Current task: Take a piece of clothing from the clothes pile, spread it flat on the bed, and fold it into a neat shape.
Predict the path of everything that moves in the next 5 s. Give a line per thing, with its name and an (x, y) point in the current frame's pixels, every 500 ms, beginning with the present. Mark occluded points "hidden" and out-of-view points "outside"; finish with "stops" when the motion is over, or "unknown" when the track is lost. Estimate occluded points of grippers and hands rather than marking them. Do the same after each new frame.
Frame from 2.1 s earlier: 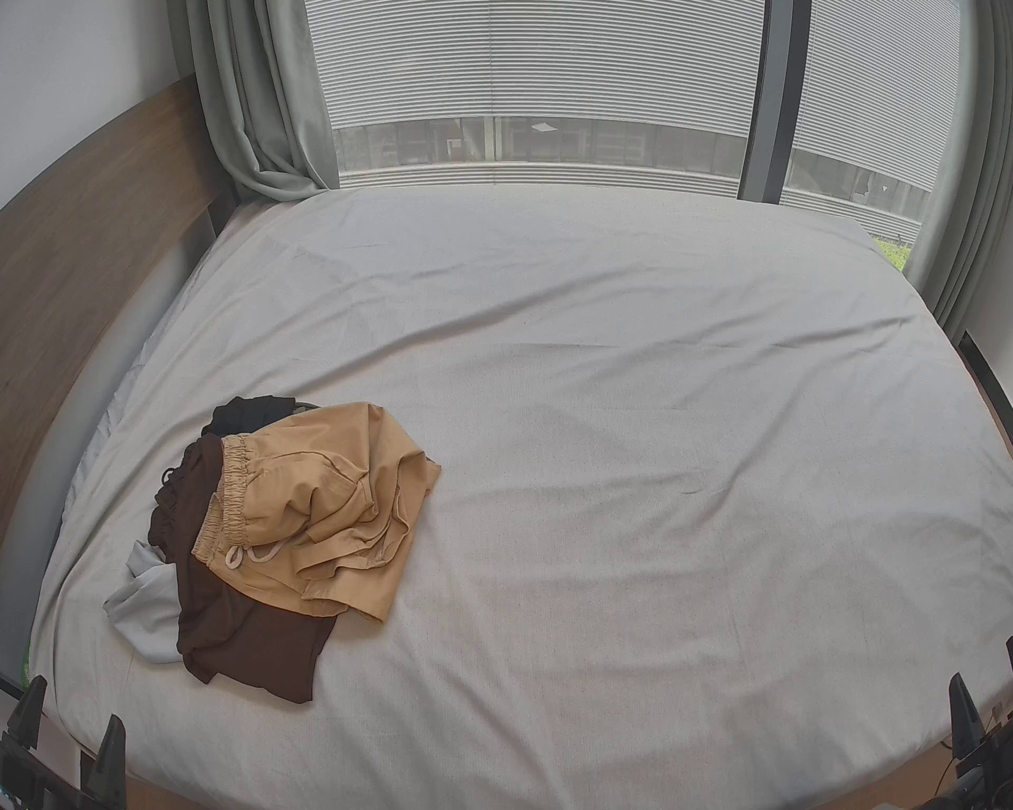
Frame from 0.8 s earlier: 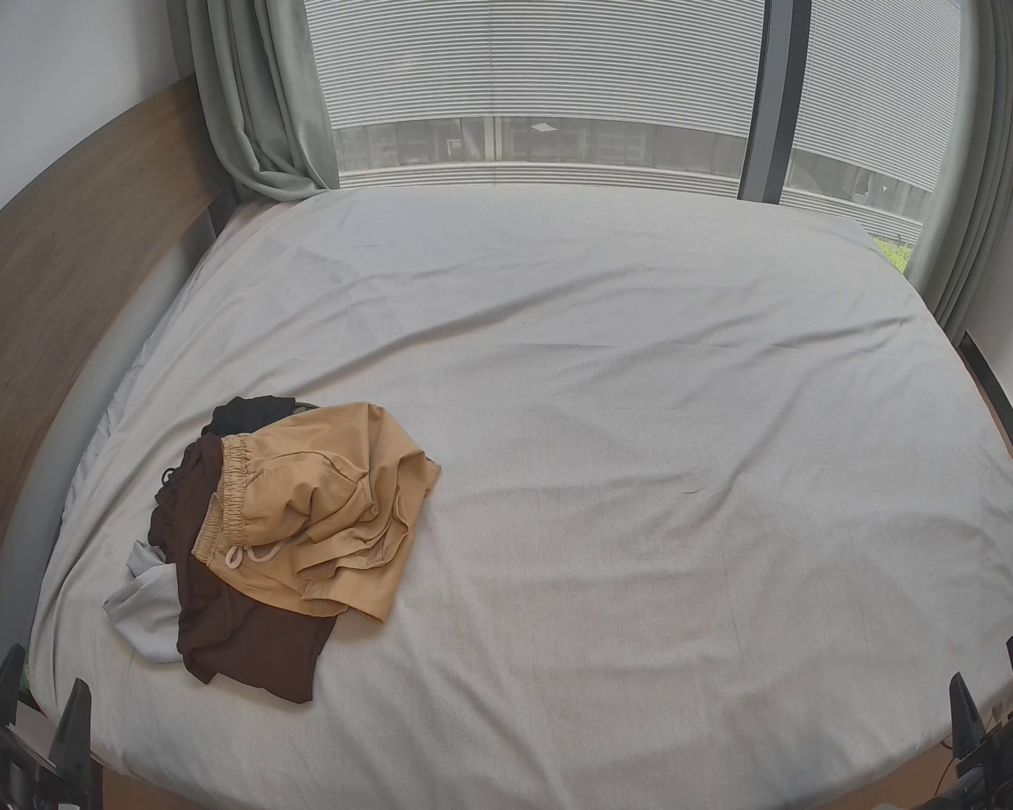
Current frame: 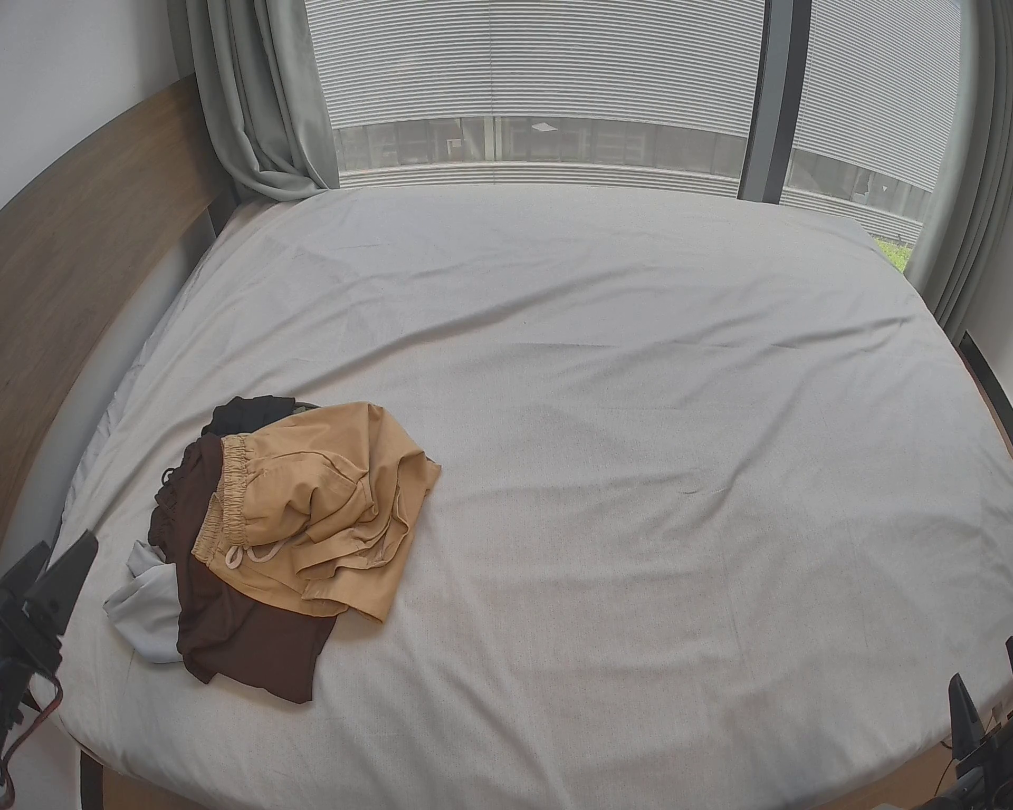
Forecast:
robot's left gripper: (50, 561) (106, 476) (164, 441) (195, 467) (217, 484) (230, 479) (247, 477) (255, 469) (260, 474) (268, 452) (266, 427)

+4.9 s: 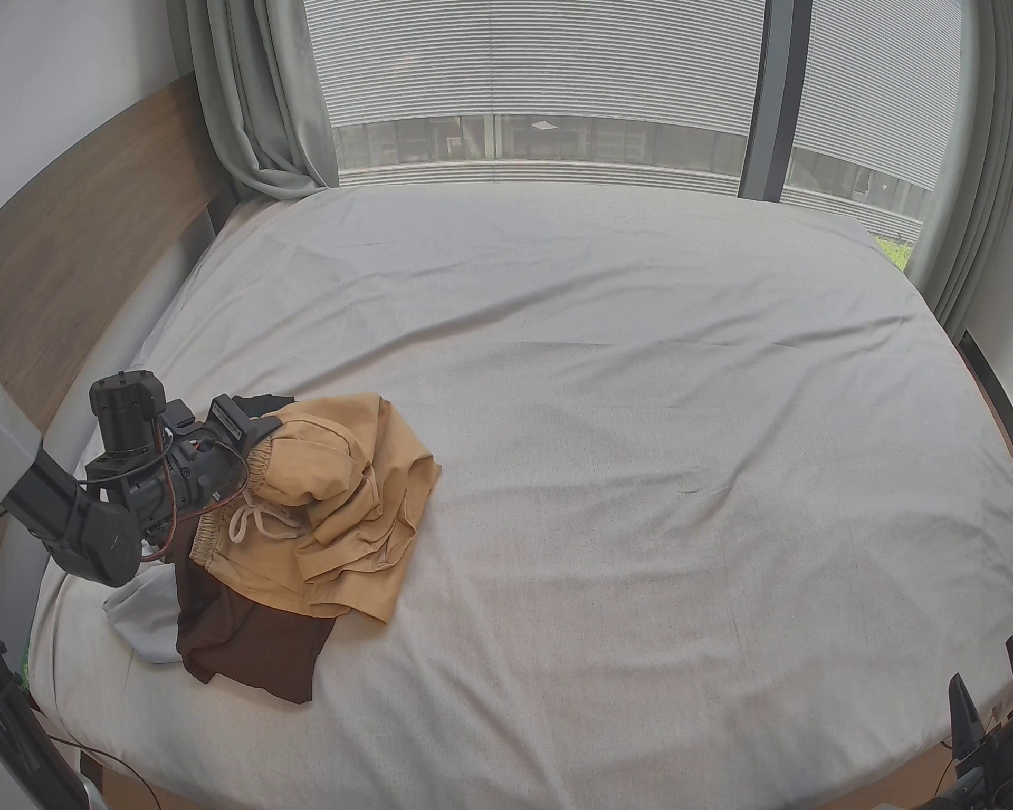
tan drawstring shorts: (321, 506) (324, 508) (342, 505) (374, 501) (416, 497) (480, 504) (556, 508) (620, 501) (654, 492) (582, 497) (510, 503)
robot's left gripper: (264, 430) (287, 431) (310, 407) (333, 378) (411, 360) (511, 342) (582, 304) (675, 247) (673, 230) (514, 290) (402, 337)

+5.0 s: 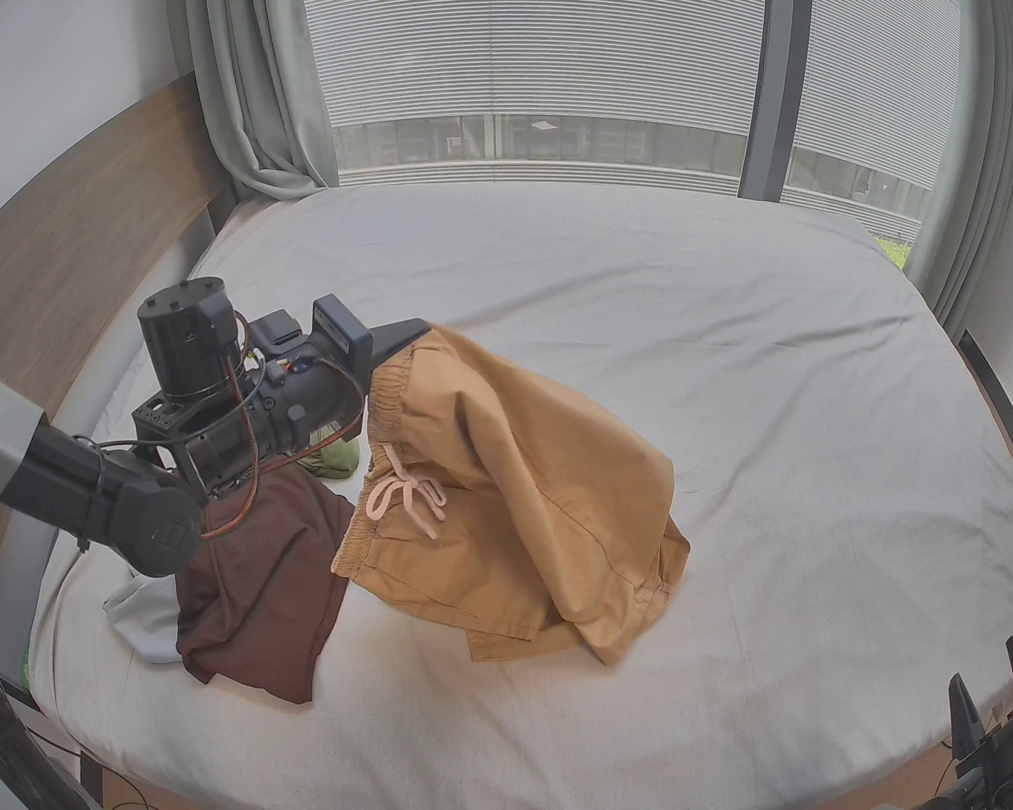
tan drawstring shorts: (510, 503) (511, 515) (513, 527) stops
robot's left gripper: (402, 337) (355, 388) (360, 458) stops
robot's right gripper: (993, 672) (993, 672) (994, 671) (994, 671) outside (985, 446) (827, 472) (735, 514) (691, 557) (672, 579) (656, 584)

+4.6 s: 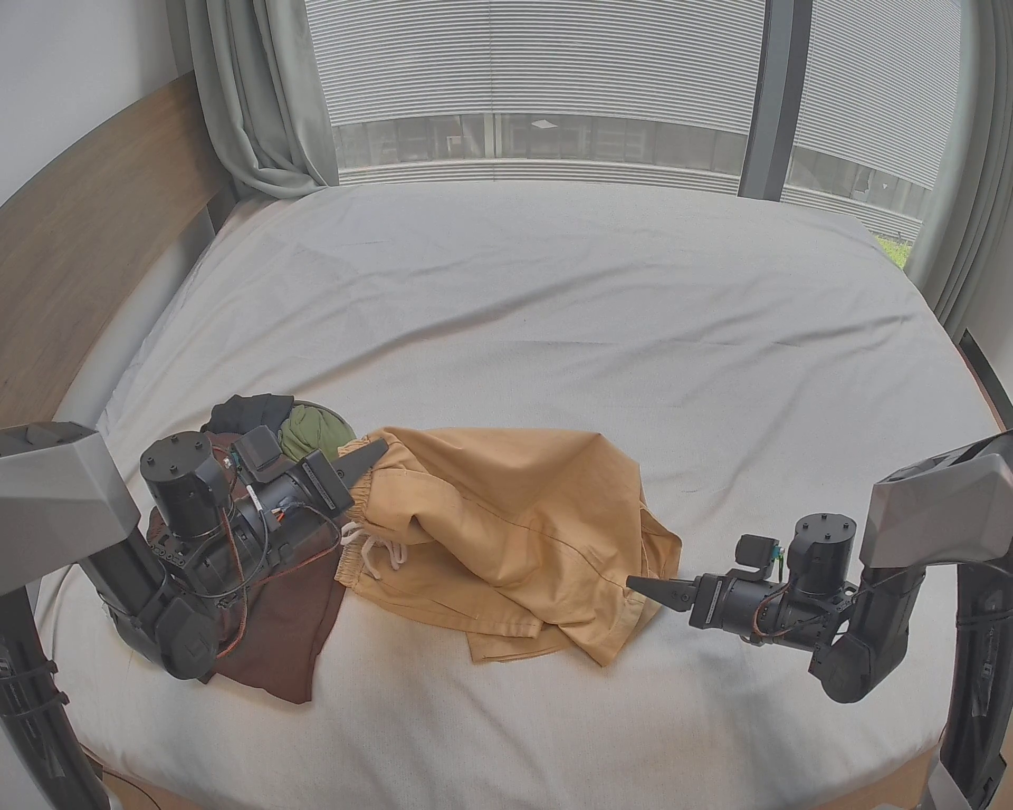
tan drawstring shorts: (514, 535) (514, 535) (514, 535) (514, 535) (514, 534) (513, 534) (513, 533) (517, 529) (522, 524) (527, 519) (535, 511)
robot's right gripper: (670, 583) (653, 579) (645, 577) (633, 589) (627, 589) (628, 586) (649, 548) (677, 500) (692, 473) (704, 453) (732, 426)

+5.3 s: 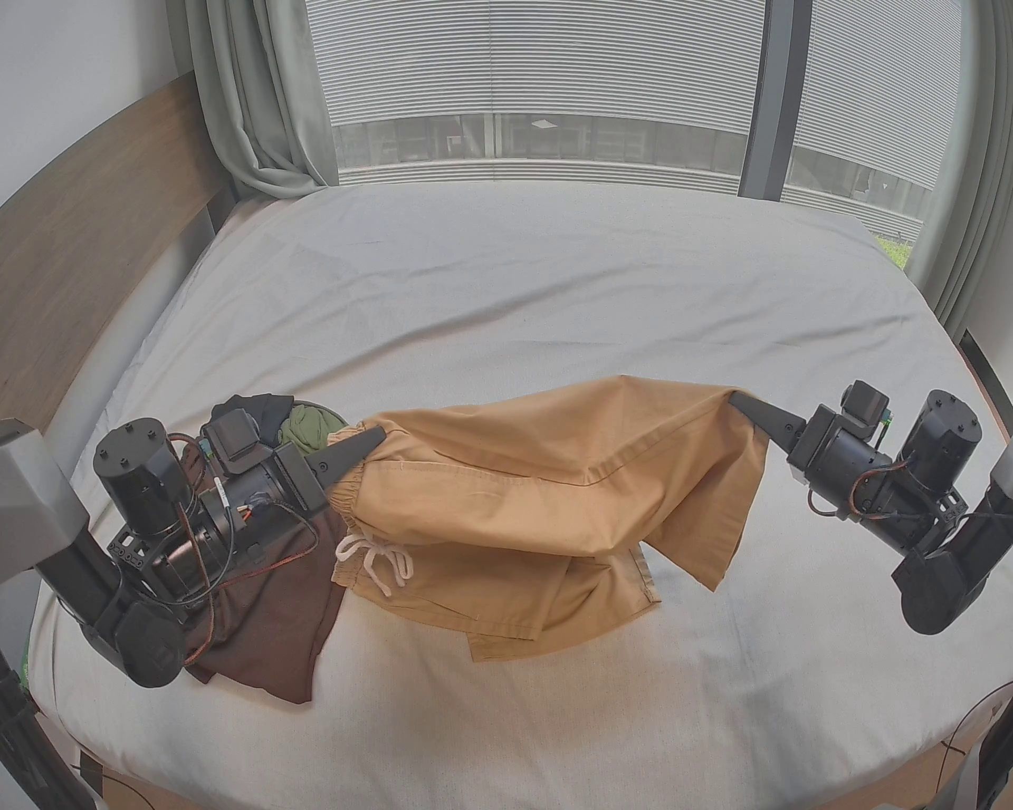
tan drawstring shorts: (540, 505) (551, 489) (548, 485) (545, 480) (543, 473) (541, 465) (537, 464) (531, 467) (527, 464) stops
robot's left gripper: (357, 445) (349, 432) (332, 412) (323, 396) (319, 391) (310, 363) (321, 364) (328, 368) (333, 353) (347, 348) (348, 350)
robot's right gripper: (755, 408) (803, 378) (822, 375) (822, 382) (827, 382) (820, 364) (791, 355) (774, 366) (759, 349) (740, 337) (730, 341)

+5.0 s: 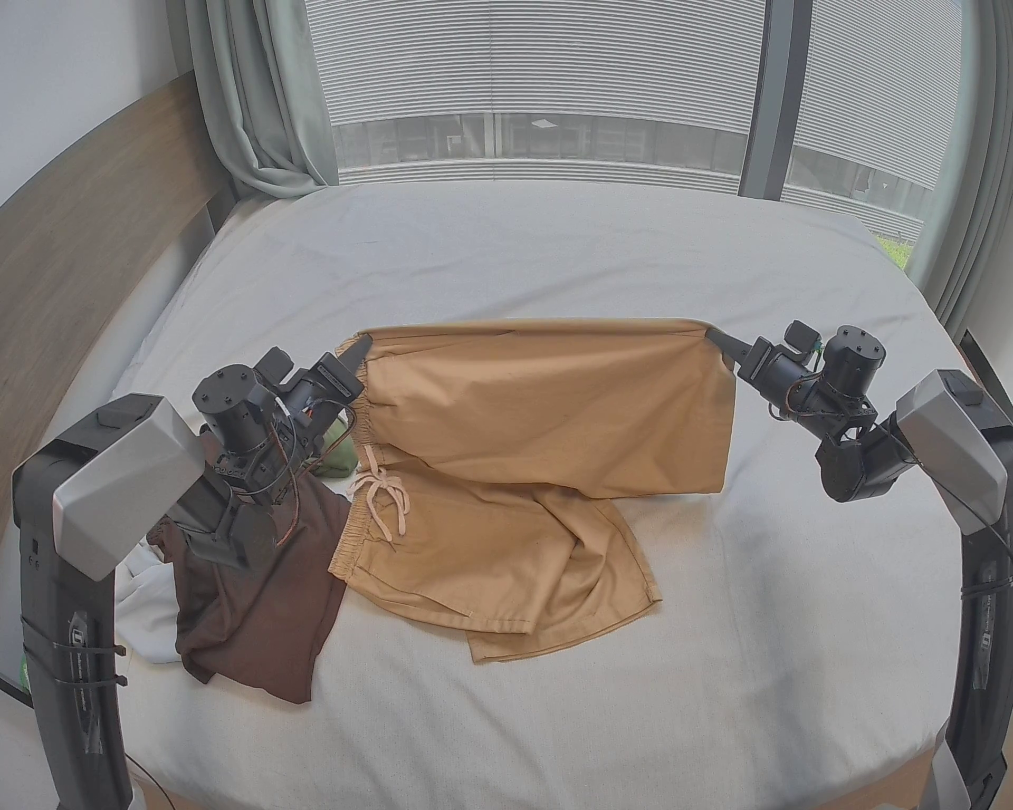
tan drawstring shorts: (521, 464) (518, 478) (514, 493) (511, 508) (511, 508) (511, 508) (512, 508) (516, 508) (519, 508) stops
robot's left gripper: (348, 350) (354, 352) (352, 365) (327, 392) (318, 472) (323, 506) (328, 511) (330, 512) (331, 514) stops
robot's right gripper: (730, 341) (728, 337) (735, 364) (727, 442) (711, 521) (678, 587) (657, 592) (655, 598) (703, 561) (727, 518) (730, 510)

